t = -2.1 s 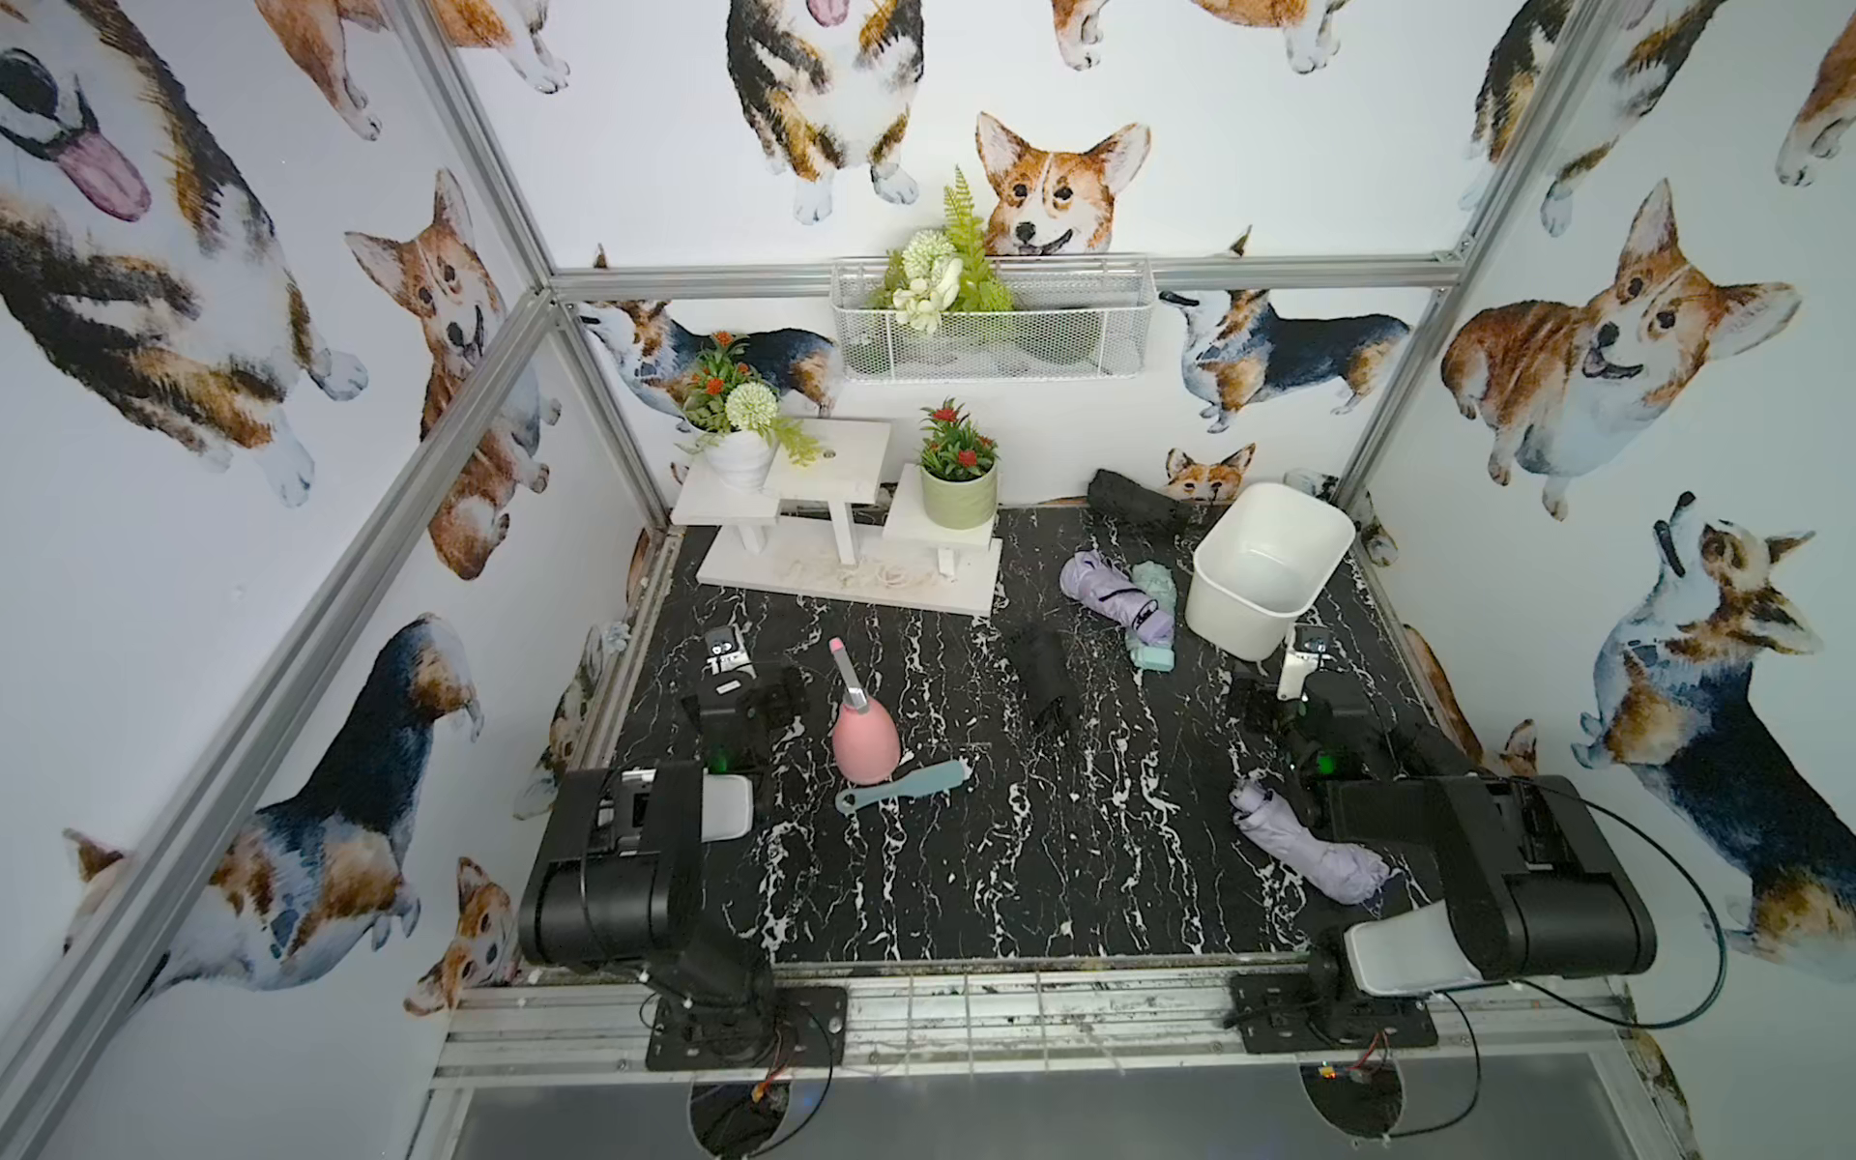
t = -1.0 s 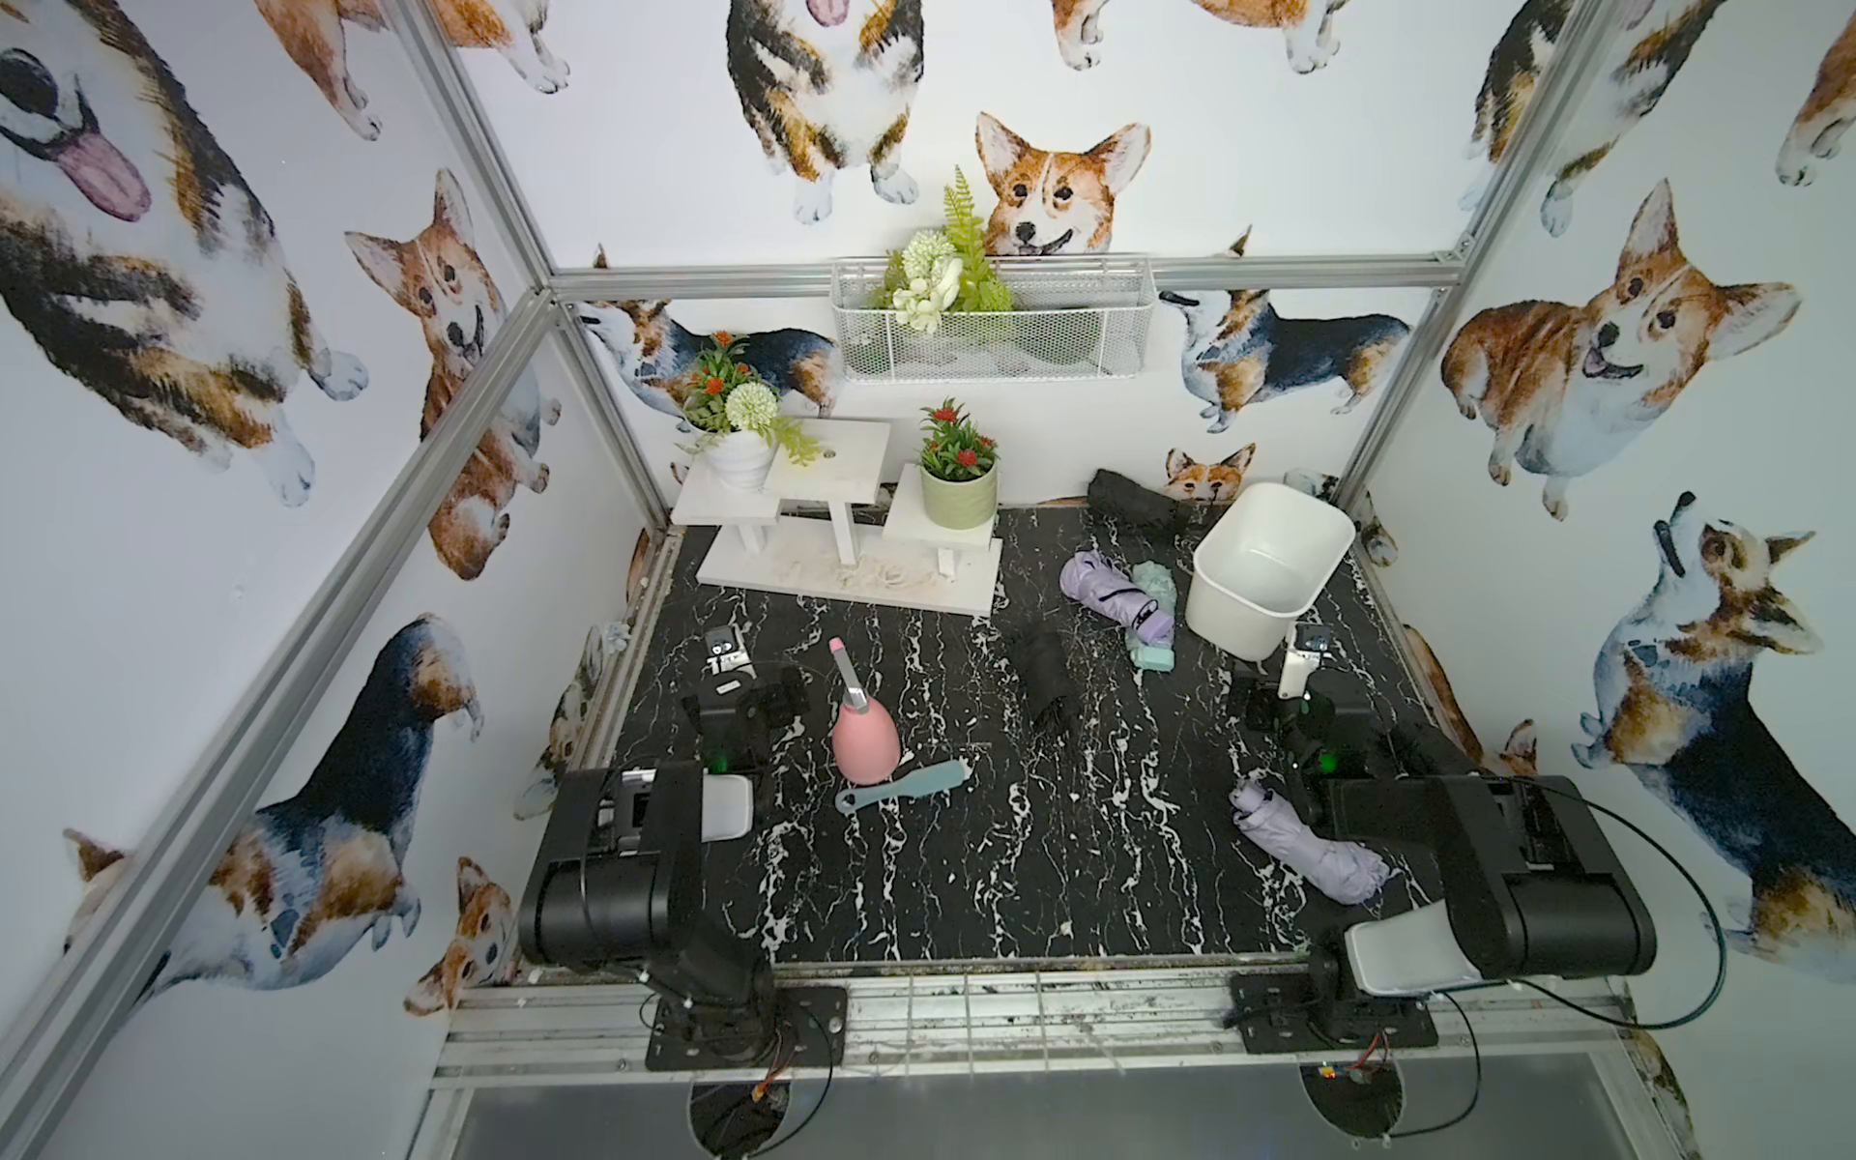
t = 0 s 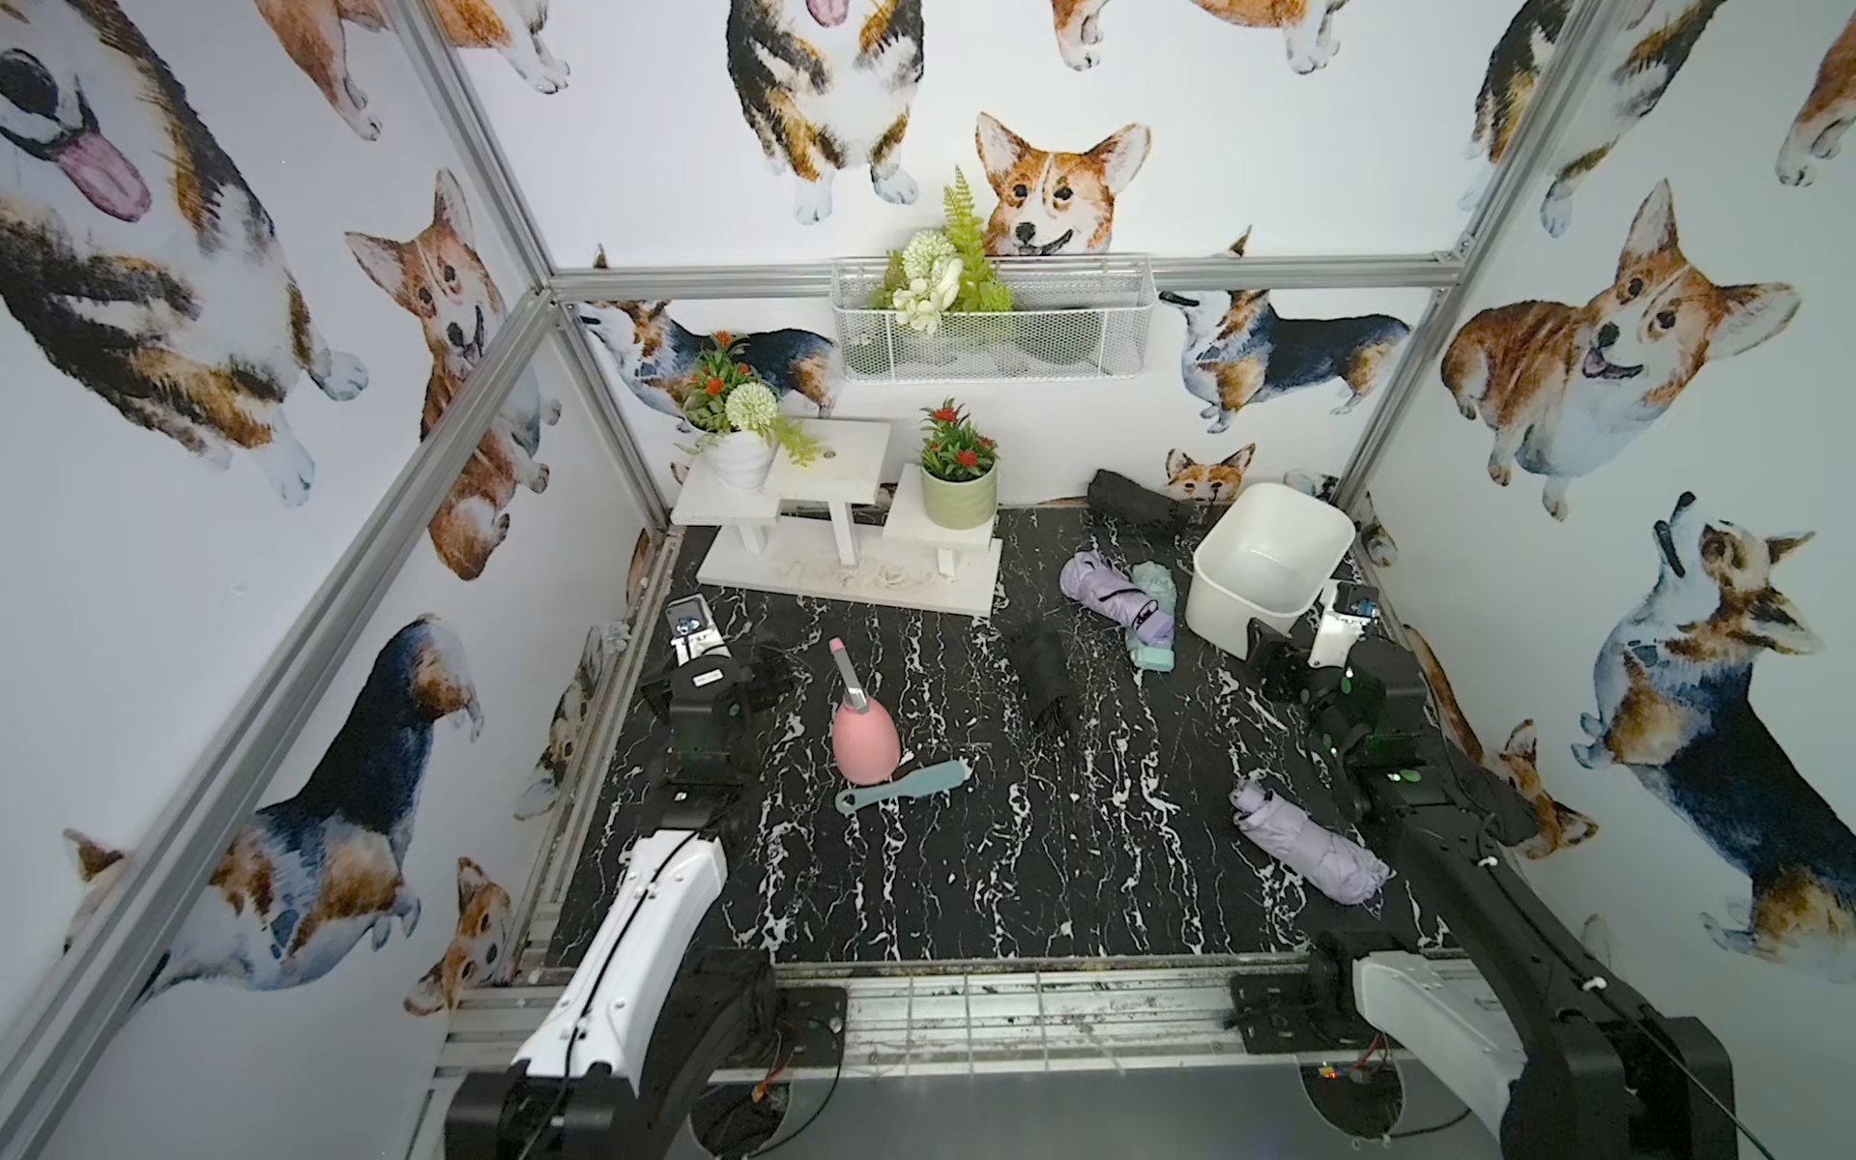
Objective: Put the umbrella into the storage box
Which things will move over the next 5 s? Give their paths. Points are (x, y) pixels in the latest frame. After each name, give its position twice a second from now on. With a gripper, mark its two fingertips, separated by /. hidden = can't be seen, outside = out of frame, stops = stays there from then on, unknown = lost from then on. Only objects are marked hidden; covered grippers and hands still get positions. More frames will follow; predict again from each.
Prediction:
white storage box: (1267, 568) (1267, 568) (1267, 568) (1267, 570) (1262, 578) (1253, 597) stops
robot's left gripper: (676, 655)/(758, 630) (741, 603)/(819, 585) (857, 566)/(929, 567) (896, 565)/(965, 569) (899, 569)/(968, 574) (904, 577)/(973, 583) (925, 583)/(992, 587) (1000, 629)/(1065, 634) (1010, 664)/(1068, 660) (1019, 674)/(1067, 666) (1039, 648)/(1060, 644)
robot's right gripper: (1252, 623)/(1318, 632) (1224, 615)/(1286, 628) (1281, 584)/(1334, 608) (1296, 590)/(1319, 602) (1299, 606)/(1308, 610) (1304, 634)/(1311, 638) (1300, 630)/(1356, 652) (1228, 623)/(1288, 637) (1195, 643)/(1252, 653) (1192, 648)/(1249, 659) (1185, 650)/(1238, 660)

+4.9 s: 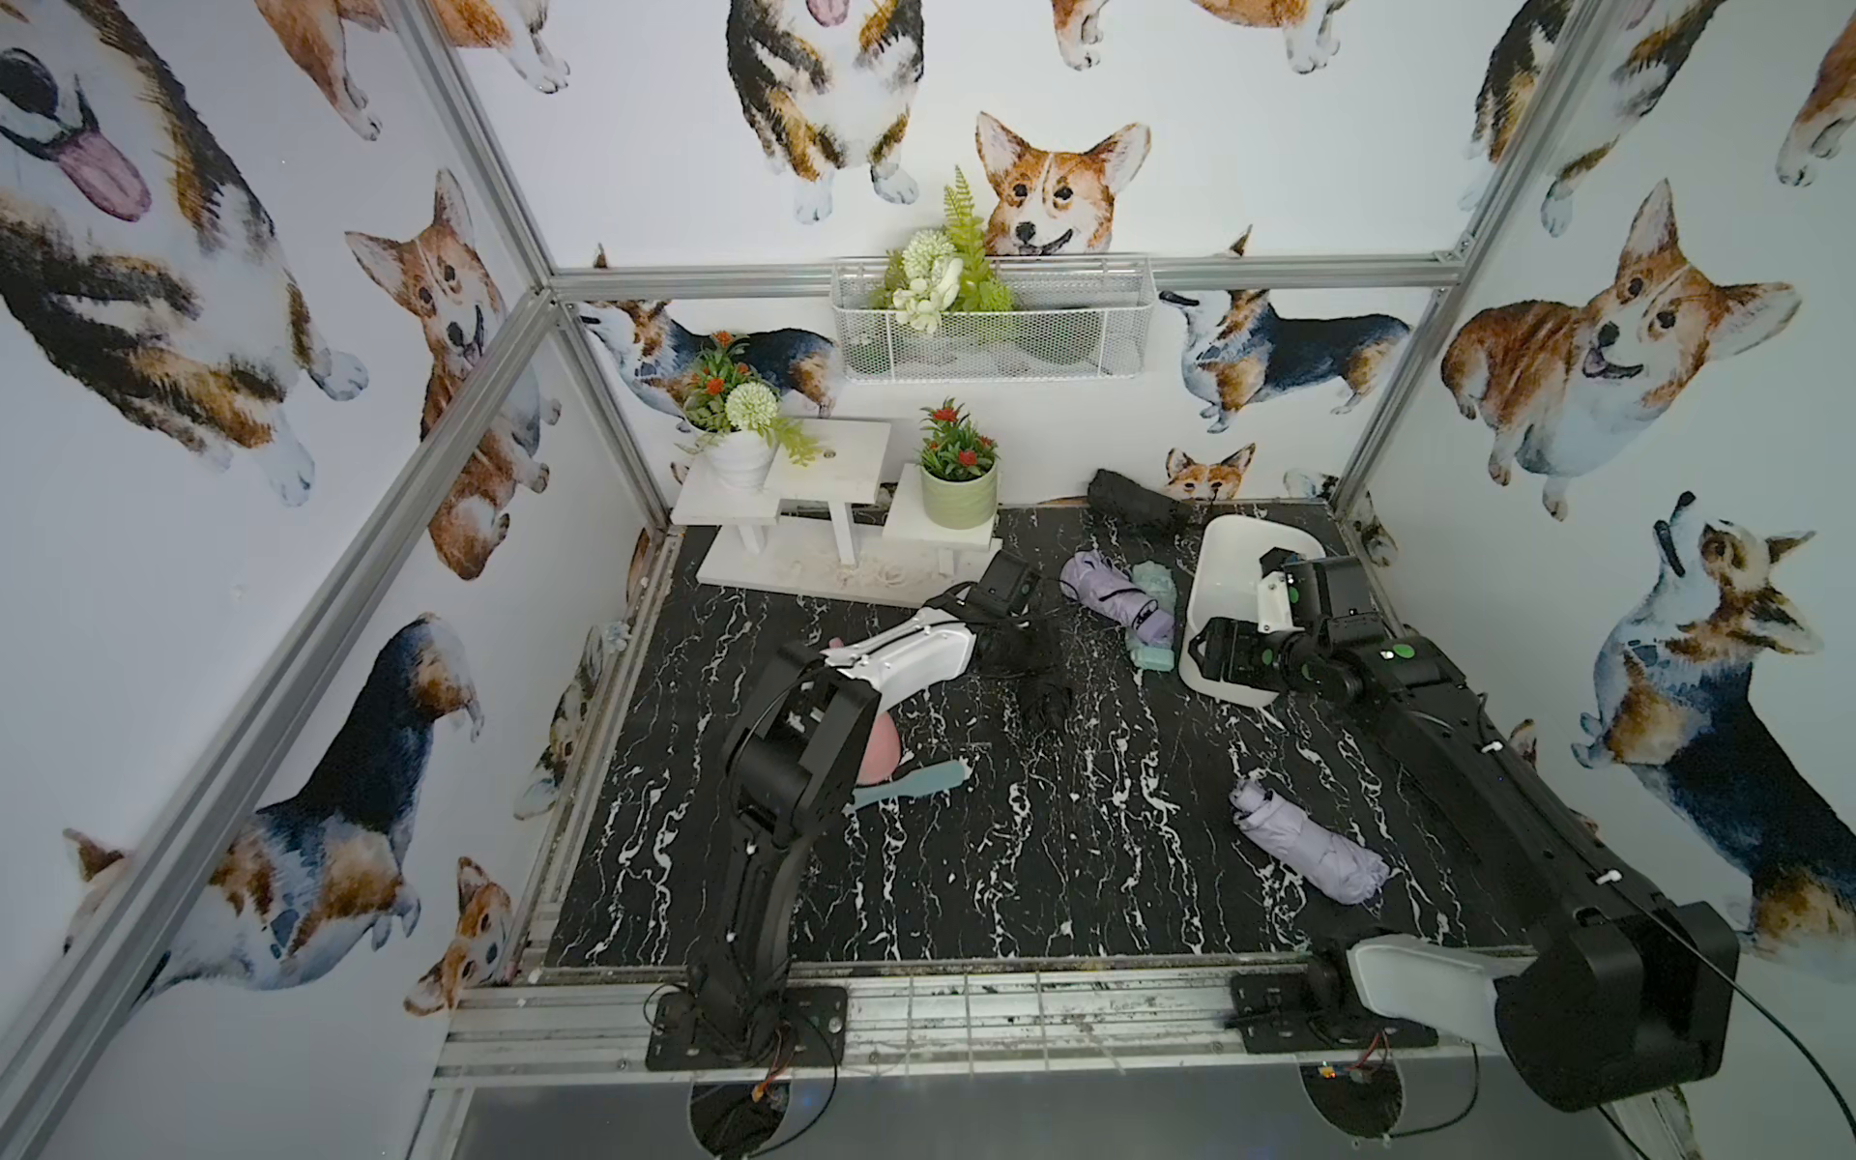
black folded umbrella: (1041, 673) (1065, 615) (1091, 579) (1112, 565) (1122, 555) (1128, 551) (1215, 551) (1249, 563) (1236, 584) (1225, 603) (1221, 612)
robot's left gripper: (1035, 662)/(1056, 658) (1055, 586)/(1077, 586) (1084, 574)/(1101, 577) (1116, 554)/(1127, 557) (1128, 546)/(1136, 547) (1113, 542)/(1135, 550) (1013, 556)/(1057, 559) (981, 593)/(1031, 597) (976, 603)/(1027, 609) (979, 609)/(1029, 614) (1030, 619)/(1081, 639)
robot's right gripper: (1189, 648)/(1245, 658) (1146, 635)/(1182, 636) (1131, 612)/(1151, 606) (1130, 605)/(1142, 600) (1132, 592)/(1136, 590) (1139, 588)/(1141, 587) (1228, 563)/(1237, 566) (1257, 582)/(1269, 585) (1231, 599)/(1241, 601) (1208, 600)/(1249, 611) (1287, 591)/(1345, 616)

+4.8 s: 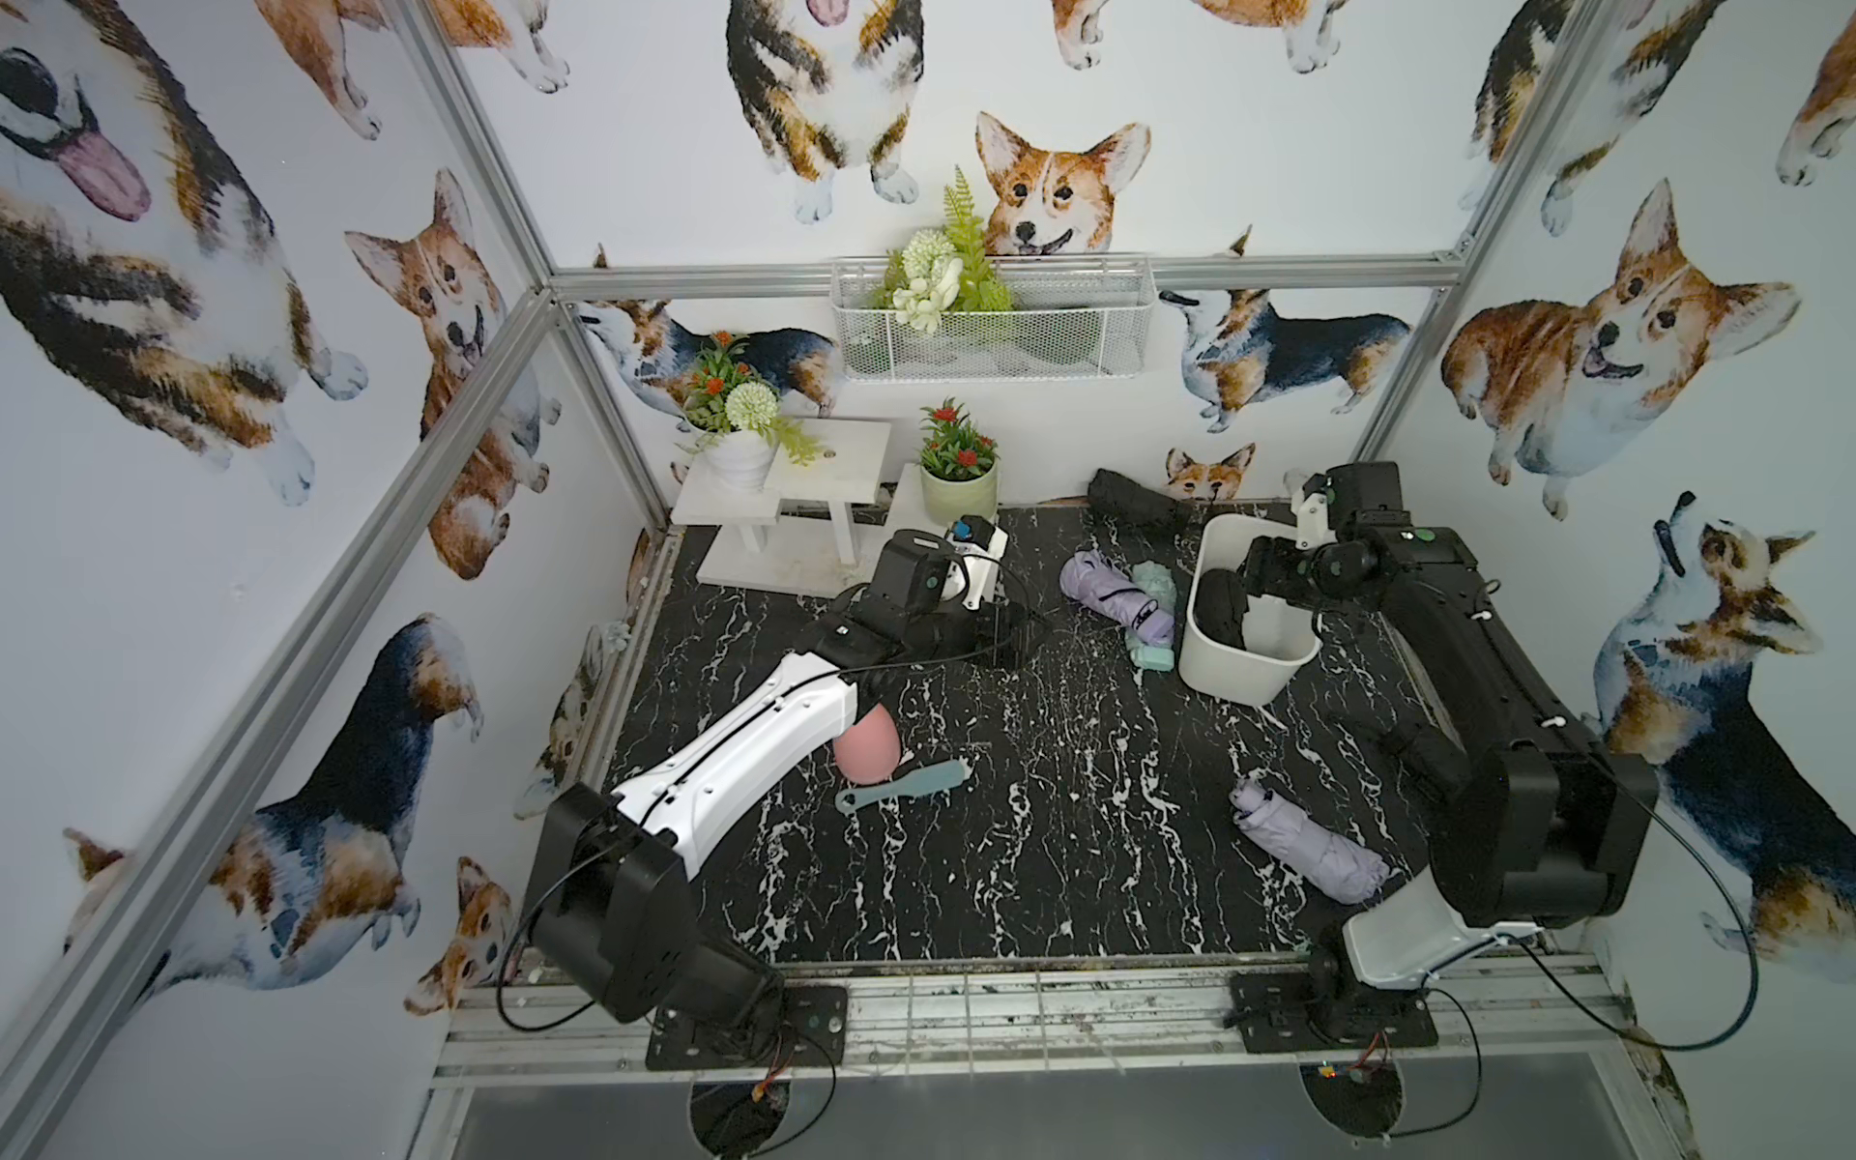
black folded umbrella: (1441, 780) (1441, 780) (1441, 780) (1440, 779) (1437, 773) (1438, 720) (1398, 621) (1349, 579) (1310, 586) (1275, 600) (1276, 611)
robot's left gripper: (999, 616)/(1051, 627) (1041, 621)/(1093, 646) (1029, 637)/(1081, 660) (1027, 644)/(1079, 668) (1028, 649)/(1081, 672) (1028, 646)/(1080, 670) (1014, 638)/(1070, 657) stops
robot's right gripper: (1239, 575)/(1294, 591) (1354, 637)/(1410, 690) (1428, 731)/(1453, 806) (1453, 731)/(1456, 804) (1447, 739)/(1442, 803) (1427, 739)/(1428, 766) (1381, 624)/(1397, 646) (1311, 565)/(1335, 576) (1270, 590)/(1294, 597) (1250, 613)/(1300, 624) (1265, 598)/(1320, 611)

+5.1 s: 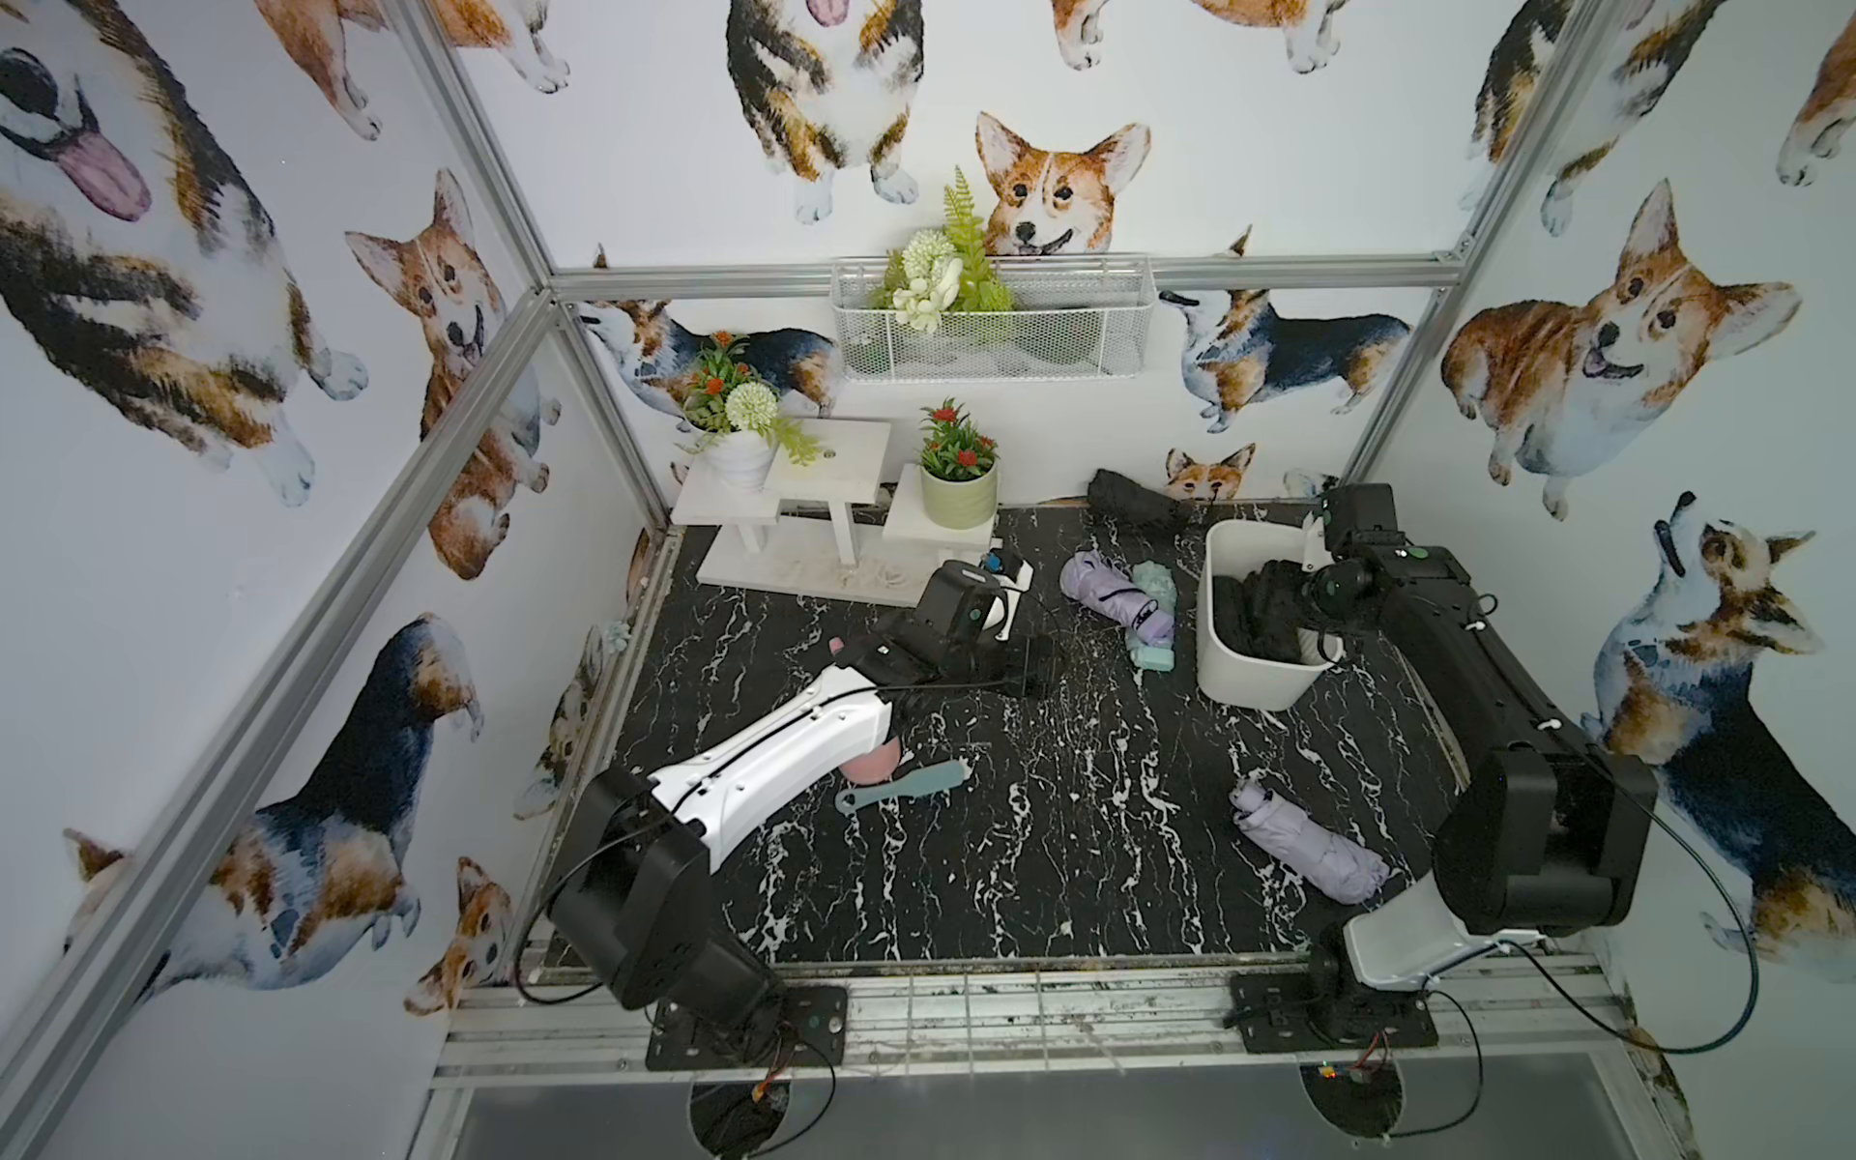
robot's left gripper: (1014, 648)/(1068, 660) (1017, 649)/(1072, 657) (1012, 649)/(1068, 656) (1001, 637)/(1055, 638) (1016, 604)/(1068, 600) (1024, 595)/(1074, 585) (1052, 598)/(1099, 581) (1080, 604)/(1124, 579) (1095, 611)/(1134, 581) (1103, 610)/(1127, 590) (1100, 590)/(1112, 582)
robot's right gripper: (1256, 600)/(1308, 613) (1190, 609)/(1224, 618) (1188, 642)/(1201, 645) (1164, 633)/(1235, 644) (1195, 528)/(1255, 535) (1175, 476)/(1223, 469) (1176, 517)/(1228, 508) (1198, 535)/(1262, 537) (1195, 563)/(1264, 563) (1202, 567)/(1272, 567) (1208, 591)/(1278, 592)

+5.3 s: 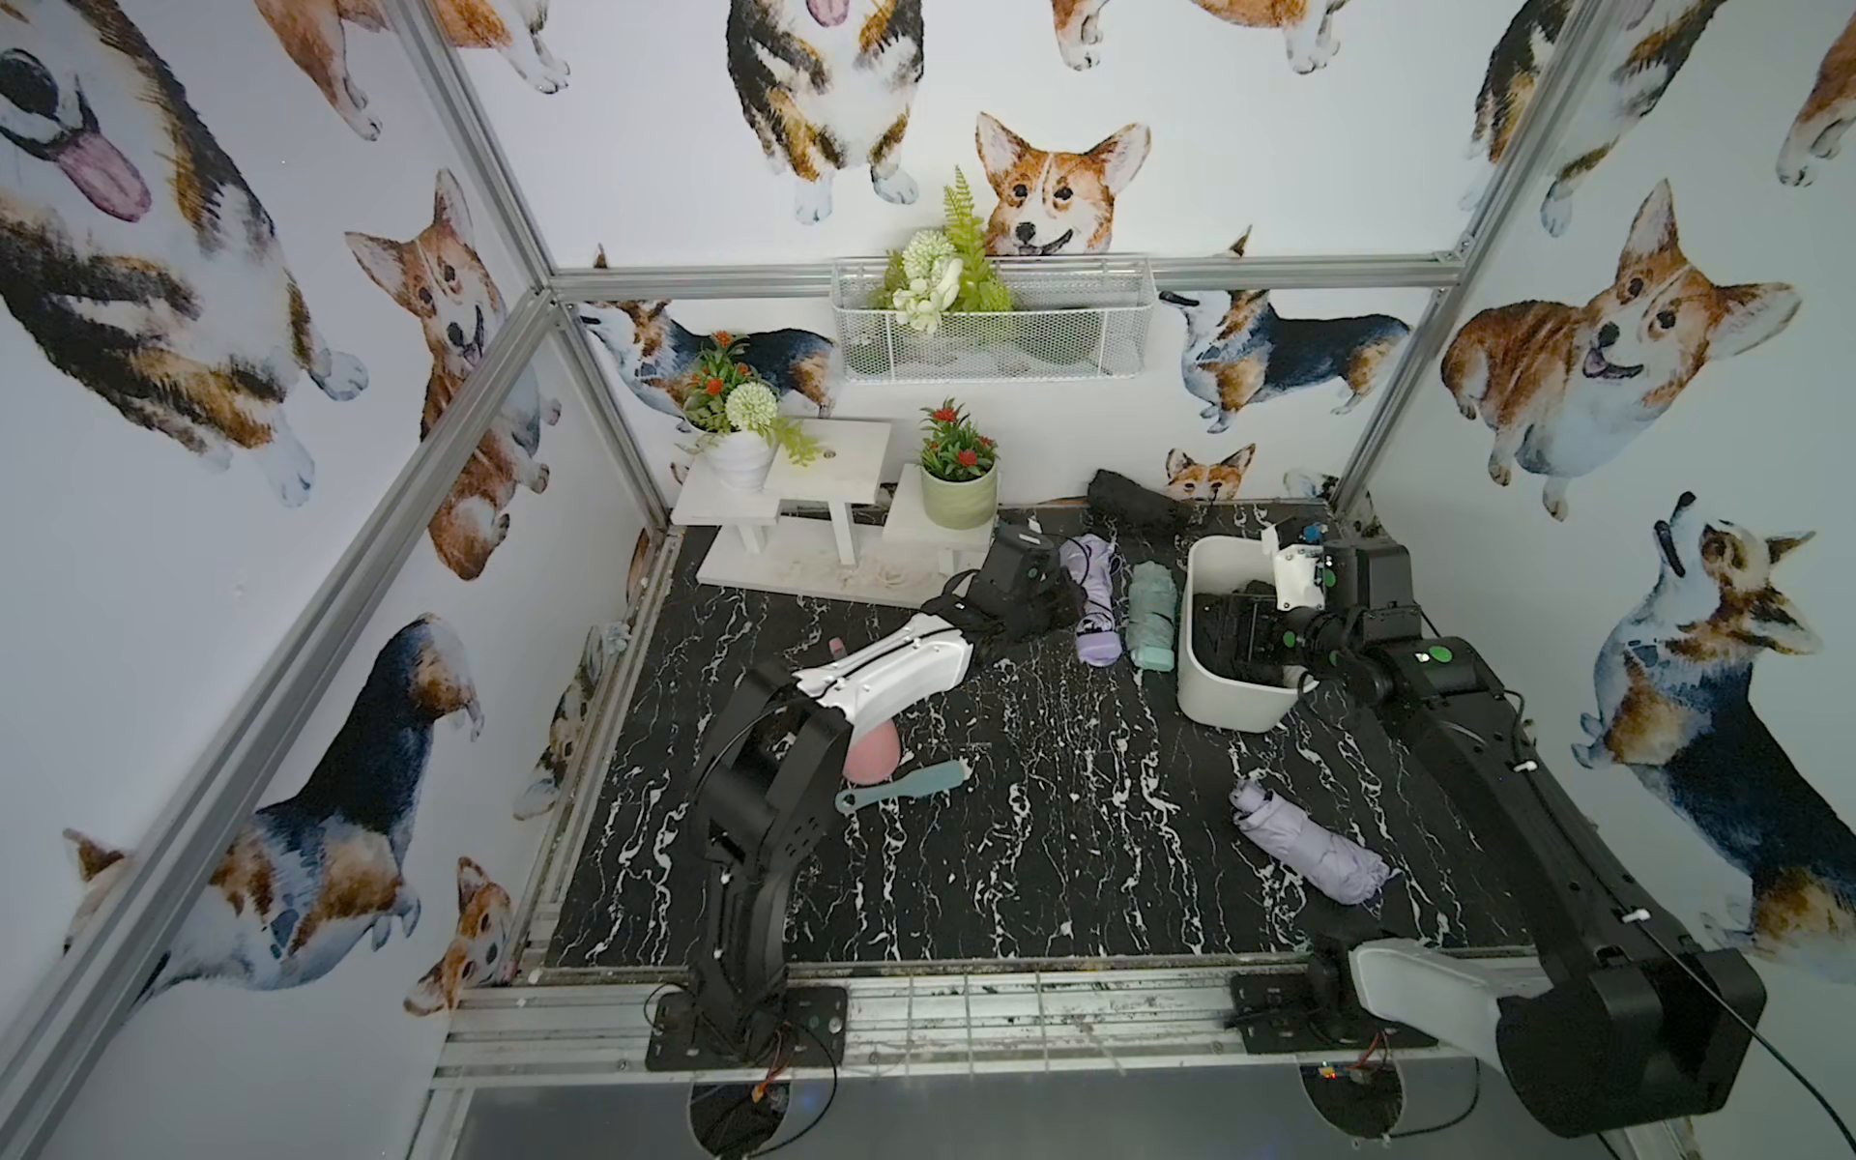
lilac folded umbrella with dark trim: (1090, 597) (1092, 606) (1111, 597) (1132, 594) (1144, 593) (1176, 601) (1249, 609) (1235, 604) (1224, 615) stops
robot's left gripper: (1075, 598)/(1086, 593) (1072, 603)/(1080, 602) (1094, 586)/(1100, 586) (1115, 591)/(1119, 591) (1127, 594)/(1130, 594) (1095, 598)/(1133, 601) (1056, 623)/(1102, 628) (1055, 638)/(1101, 642) (1059, 634)/(1105, 640) (1120, 646)/(1154, 683) (1230, 749)/(1232, 808)
robot's right gripper: (1197, 615)/(1258, 618) (1172, 639)/(1212, 649) (1143, 603)/(1165, 626) (1138, 573)/(1152, 597) (1149, 576)/(1151, 580) (1172, 585)/(1176, 588) (1259, 601)/(1265, 605) (1241, 579)/(1246, 584) (1213, 569)/(1252, 607) (1305, 603)/(1357, 650) (1354, 654)/(1397, 715)

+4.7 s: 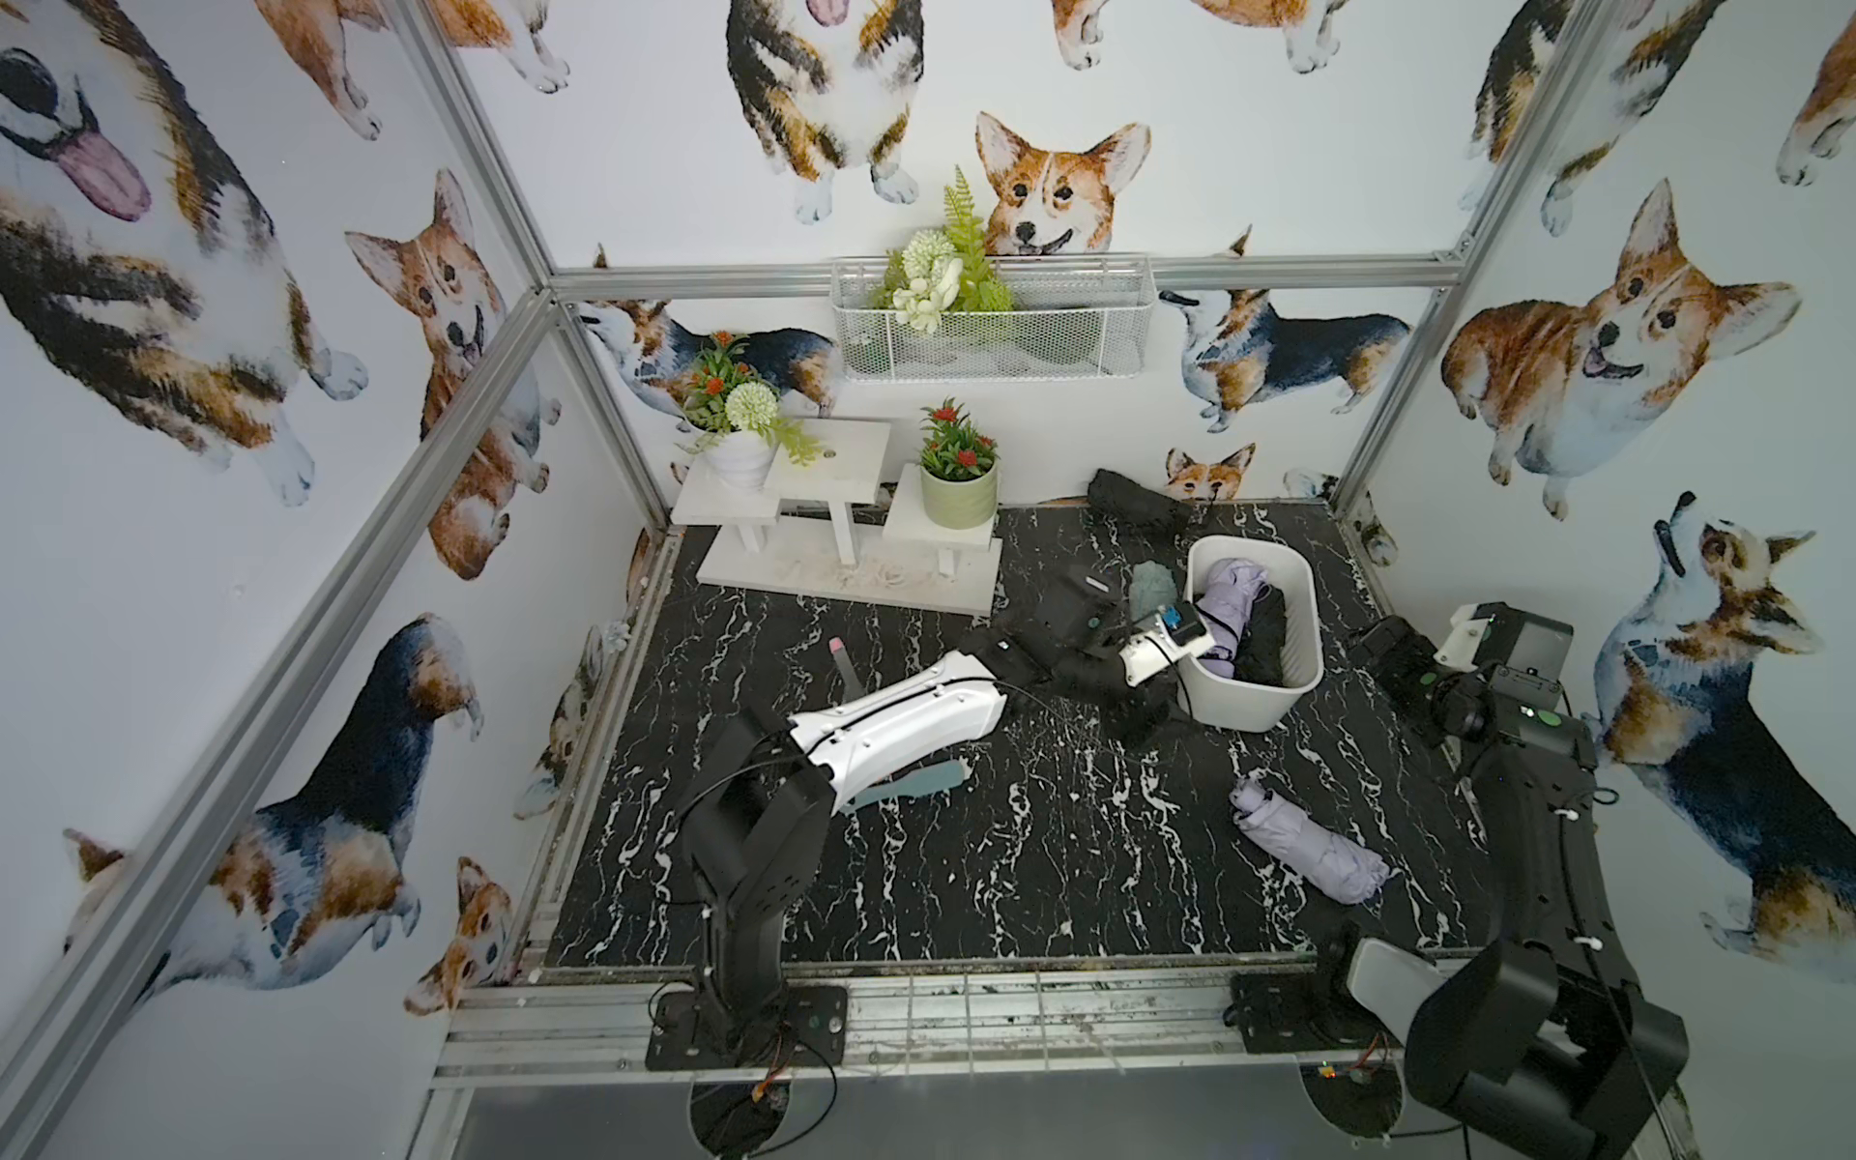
lilac folded umbrella: (1311, 844) (1311, 844) (1311, 844) (1313, 839) (1277, 833) (1196, 780) (1103, 662) (1082, 581) (1128, 574) (1142, 574) (1186, 569)
robot's left gripper: (1179, 678)/(1199, 729) (1248, 772)/(1245, 831) (1280, 789)/(1274, 847) (1285, 803)/(1281, 846) (1262, 820)/(1261, 841) (1177, 771)/(1184, 790) (1081, 659)/(1097, 669) (1060, 587)/(1072, 586) (1104, 584)/(1113, 583) (1121, 587)/(1130, 587) (1083, 588)/(1109, 594)
robot's right gripper: (1344, 635)/(1390, 691) (1352, 655)/(1394, 717) (1341, 658)/(1378, 720) (1337, 653)/(1370, 714) (1336, 650)/(1366, 711) (1317, 645)/(1350, 699) (1255, 627)/(1298, 660) (1157, 624)/(1194, 635) (1147, 577)/(1173, 606) (1149, 565)/(1156, 577) (1191, 561)/(1199, 568)

